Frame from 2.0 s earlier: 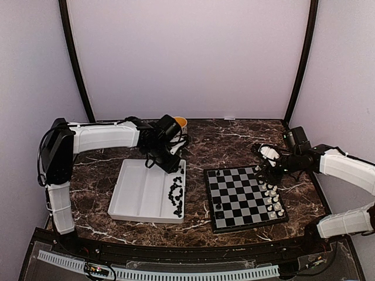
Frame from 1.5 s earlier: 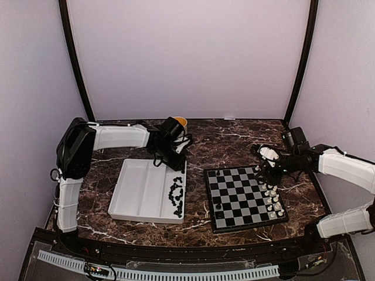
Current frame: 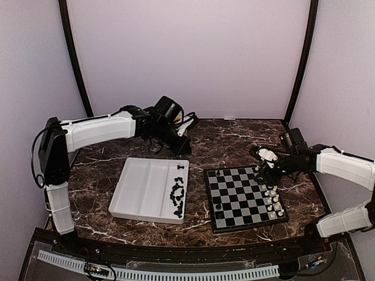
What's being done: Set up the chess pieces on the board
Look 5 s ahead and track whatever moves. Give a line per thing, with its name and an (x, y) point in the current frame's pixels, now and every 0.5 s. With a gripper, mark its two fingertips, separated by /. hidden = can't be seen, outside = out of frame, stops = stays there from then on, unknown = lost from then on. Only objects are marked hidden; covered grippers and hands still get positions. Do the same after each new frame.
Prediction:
robot's left gripper: (189, 152)/(190, 152) (222, 175)/(223, 176) (223, 175)/(224, 176) (220, 179)/(221, 180) (220, 179)/(221, 180) (219, 178)/(222, 180) (218, 175)/(223, 180) (200, 147)/(204, 150) (172, 173)/(176, 175) (176, 171)/(180, 174) (180, 187)/(183, 192)

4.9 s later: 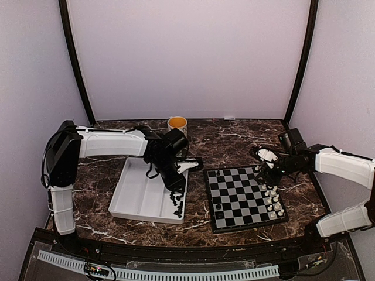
robot's left gripper: (181, 187)/(183, 191) (180, 189)/(182, 193) (182, 189)/(184, 193) (182, 190)/(182, 191) (184, 180)/(184, 181) (221, 169)/(222, 170) (222, 178)/(223, 179) (221, 183)/(222, 184) (221, 184)/(222, 186) (220, 185)/(222, 188) (217, 181)/(220, 186)

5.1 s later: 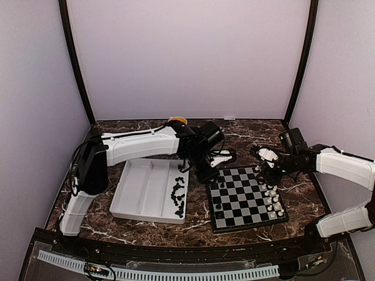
black pawn: (182, 203) (182, 203) (182, 203) (182, 203) (182, 203) (181, 203) (185, 192) (208, 179) hidden hidden hidden
robot's left gripper: (212, 178)/(214, 184) (177, 179)/(179, 183) (181, 193)/(183, 197) (180, 199)/(181, 204) (182, 200)/(183, 204) (183, 202)/(183, 203) (184, 189)/(184, 191) (223, 181)/(224, 183) (228, 187)/(229, 188) (224, 192)/(224, 193) (223, 192)/(224, 193)

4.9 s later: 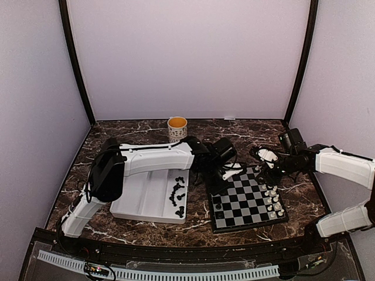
black bishop: (180, 197) (180, 197) (180, 197) (180, 197) (180, 197) (180, 197) (180, 197) (179, 189) (177, 169) (195, 164) (202, 160)
robot's left gripper: (224, 192)/(224, 193) (223, 191)/(224, 193) (222, 190)/(225, 194) (216, 178)/(219, 184) (172, 177)/(176, 183) (173, 183)/(177, 187) (178, 194)/(182, 198) (178, 196)/(181, 199) (172, 177)/(175, 180) (191, 163)/(193, 168) (199, 160)/(201, 165)
robot's right gripper: (256, 179)/(262, 169) (256, 179)/(262, 169) (256, 179)/(262, 169) (256, 179)/(262, 169) (256, 181)/(262, 171) (256, 184)/(261, 175) (256, 184)/(261, 175) (256, 184)/(261, 175) (251, 163)/(256, 154) (216, 144)/(218, 141) (204, 157)/(203, 155)

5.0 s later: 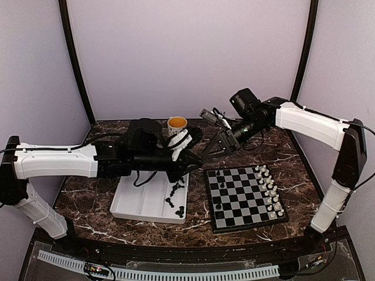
black bishop: (202, 159) (202, 160) (204, 162) (216, 174) (213, 181) (213, 184) stops
robot's left gripper: (199, 160)/(202, 165) (200, 161)/(202, 166) (194, 154)/(202, 168) (148, 119)/(167, 133) (145, 126)/(163, 137) (146, 127)/(163, 137) (146, 127)/(163, 137) (147, 131)/(162, 140) (163, 168)/(169, 176) (170, 191)/(173, 201) (171, 197)/(171, 207)
robot's right gripper: (204, 157)/(203, 155) (202, 158)/(202, 157) (203, 158)/(204, 157) (216, 173)/(216, 171) (211, 180)/(211, 178) (212, 182)/(212, 181) (212, 185)/(213, 182) (211, 181)/(213, 174) (220, 171)/(222, 163) (224, 176)/(225, 168) (224, 175)/(225, 166)

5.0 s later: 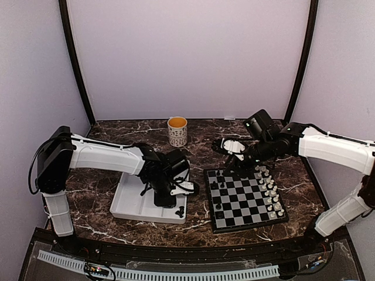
tall black chess piece: hidden hidden hidden (185, 163) (187, 161) (188, 160) (187, 174) (199, 187) (197, 183) (194, 182) (193, 182)
robot's left gripper: (171, 197)/(171, 207) (171, 198)/(171, 205) (171, 198)/(172, 201) (183, 162)/(183, 164) (186, 160)/(187, 163) (186, 160)/(188, 163) (186, 160)/(187, 164) (171, 152)/(178, 165) (172, 153)/(179, 164) (157, 142)/(167, 149) (157, 140)/(167, 146)
robot's right gripper: (224, 175)/(225, 166) (223, 175)/(225, 166) (225, 171)/(227, 162) (216, 154)/(218, 149) (193, 157)/(195, 154) (187, 159)/(189, 156) (186, 160)/(187, 159) (202, 164)/(203, 163) (211, 166)/(212, 162) (203, 168)/(205, 163) (194, 175)/(197, 170)

